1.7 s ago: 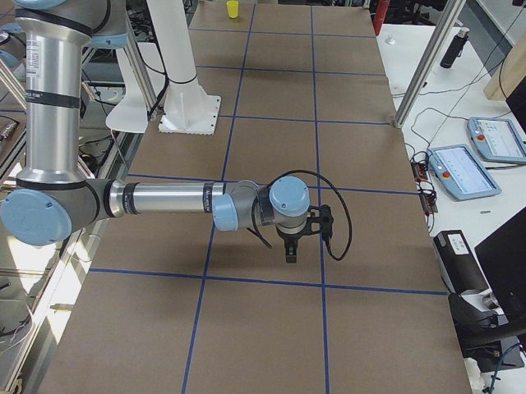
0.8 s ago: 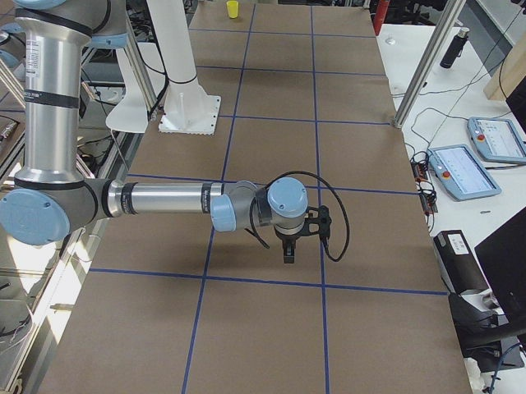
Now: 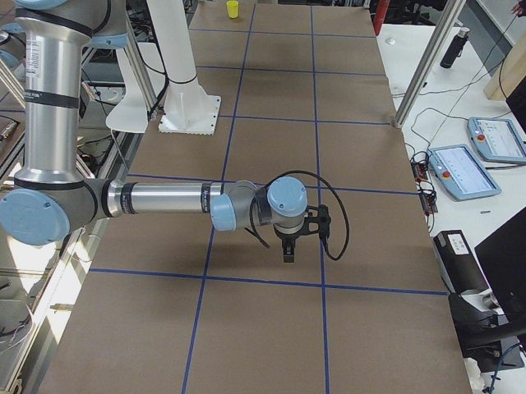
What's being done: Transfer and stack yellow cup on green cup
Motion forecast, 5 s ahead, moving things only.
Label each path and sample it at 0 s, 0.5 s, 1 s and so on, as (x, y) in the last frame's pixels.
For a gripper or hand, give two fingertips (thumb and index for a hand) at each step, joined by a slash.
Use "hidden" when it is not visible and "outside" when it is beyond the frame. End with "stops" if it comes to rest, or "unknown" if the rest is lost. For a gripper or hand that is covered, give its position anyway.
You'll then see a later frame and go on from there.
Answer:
human hand: (515, 14)/(511, 11) (511, 19)/(506, 15) (506, 24)/(500, 19) (504, 24)/(498, 19) (502, 23)/(496, 19) (501, 23)/(495, 18) (499, 23)/(494, 18) stops
robot's left gripper: outside outside outside (234, 8)/(247, 11) (231, 8)/(244, 9) (229, 8)/(242, 8) (229, 8)/(242, 9) (229, 7)/(241, 7) (228, 7)/(240, 7) stops

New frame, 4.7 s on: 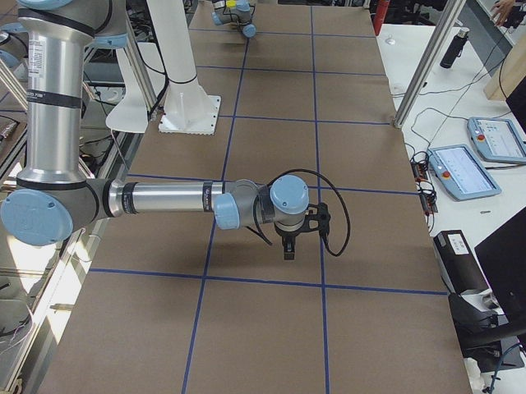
robot's left gripper: (225, 8)/(237, 9) (225, 7)/(237, 7) (224, 5)/(236, 6) (223, 6)/(235, 6) (222, 6)/(234, 6) (222, 5)/(233, 5) (223, 3)/(231, 2) outside outside outside outside
robot's right gripper: (287, 224)/(288, 252) (287, 223)/(289, 251) (287, 223)/(289, 251) (287, 223)/(289, 251) (288, 223)/(289, 250) (288, 222)/(289, 250) (288, 222)/(290, 250) (289, 220)/(291, 247) (291, 218)/(293, 246) (292, 218)/(295, 245) (294, 215)/(297, 242)

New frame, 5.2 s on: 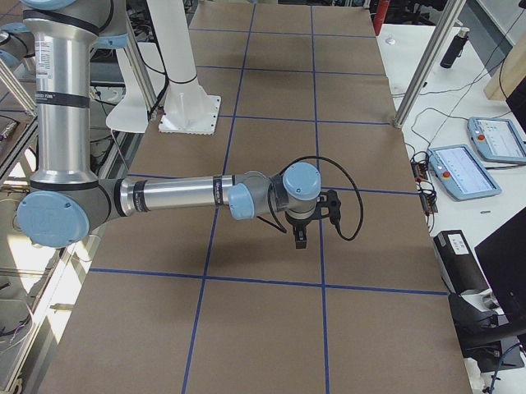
yellow cup: hidden (321, 0) (321, 8) (321, 20) (318, 33) (299, 48) (291, 60) (284, 73) (273, 79) (263, 83) (264, 83)
robot's left gripper: outside outside (329, 3)/(336, 9) (334, 21)/(336, 26) (323, 34)/(320, 35) (305, 51)/(297, 51) (296, 69)/(287, 68) (289, 78)/(280, 76) (275, 87)/(266, 85) (268, 91)/(259, 88) (265, 92)/(254, 90)
robot's right gripper: (296, 214)/(299, 241) (300, 211)/(303, 238) (303, 206)/(306, 232) (305, 200)/(309, 226) (307, 196)/(310, 222) (309, 174)/(311, 199) (309, 142)/(310, 165) (307, 115)/(308, 136) (297, 93)/(299, 113) (286, 85)/(286, 105) (280, 83)/(279, 103)

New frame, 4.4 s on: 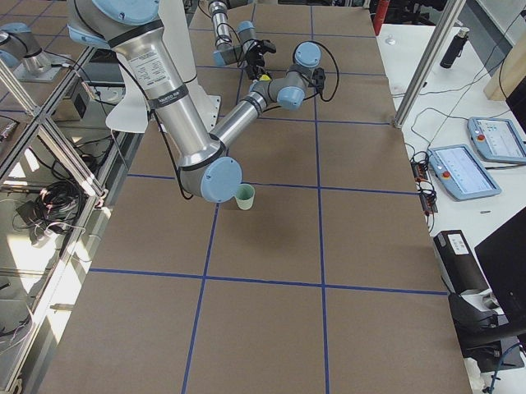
robot's right gripper: (288, 85)/(288, 105) (281, 83)/(280, 103) (274, 82)/(272, 101) (272, 82)/(269, 100) (272, 85)/(270, 100) (271, 87)/(269, 100) (269, 90)/(267, 100) (268, 93)/(267, 100) stops

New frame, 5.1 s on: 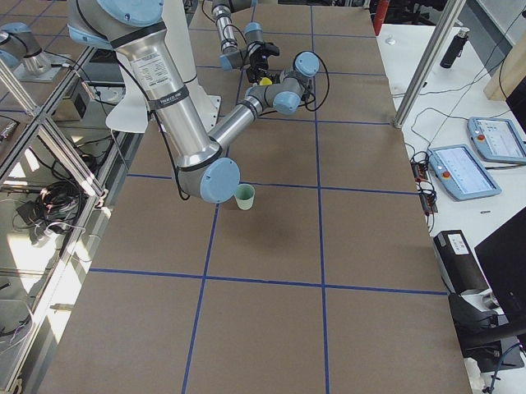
yellow cup: (265, 86) (266, 87) (282, 89) (300, 92) (304, 105) (289, 132) (274, 160) (263, 171) (253, 174) (249, 177) (248, 181)
robot's left gripper: (270, 95)/(258, 92) (272, 93)/(256, 89) (273, 93)/(258, 88) (292, 84)/(279, 83) (308, 63)/(300, 68) (310, 45)/(305, 53) (311, 34)/(306, 42) stops
robot's right gripper: (268, 96)/(268, 97) (268, 97)/(268, 98) (280, 103)/(280, 104) (302, 102)/(302, 103) (315, 102)/(315, 103) (300, 139)/(300, 140) (281, 165)/(281, 165) (265, 172)/(265, 173) (258, 174)/(258, 175) (255, 181)/(255, 182) (254, 183)/(254, 183)

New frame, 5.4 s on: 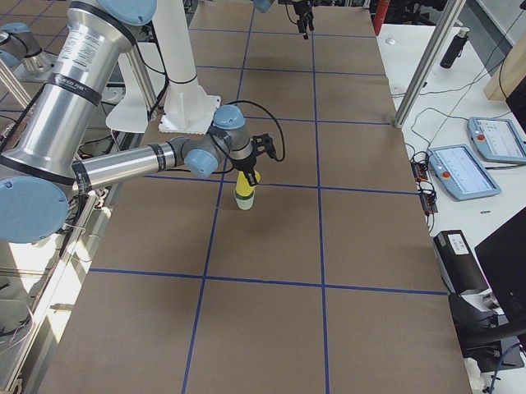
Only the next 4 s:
yellow cup: (247, 183) (247, 186) (247, 188) (246, 191) (245, 193) (244, 194) (244, 194) hidden hidden
robot's left gripper: (310, 30)/(305, 39) (310, 30)/(305, 39) (310, 30)/(305, 39) (313, 27)/(308, 35) (319, 1)/(314, 12) outside outside outside outside
robot's right gripper: (253, 184)/(253, 184) (254, 186)/(254, 187) (252, 184)/(255, 192) (249, 179)/(256, 198) (255, 197)/(260, 216) (274, 209)/(280, 230) (290, 207)/(294, 231) (288, 217)/(289, 244) (283, 236)/(284, 265)

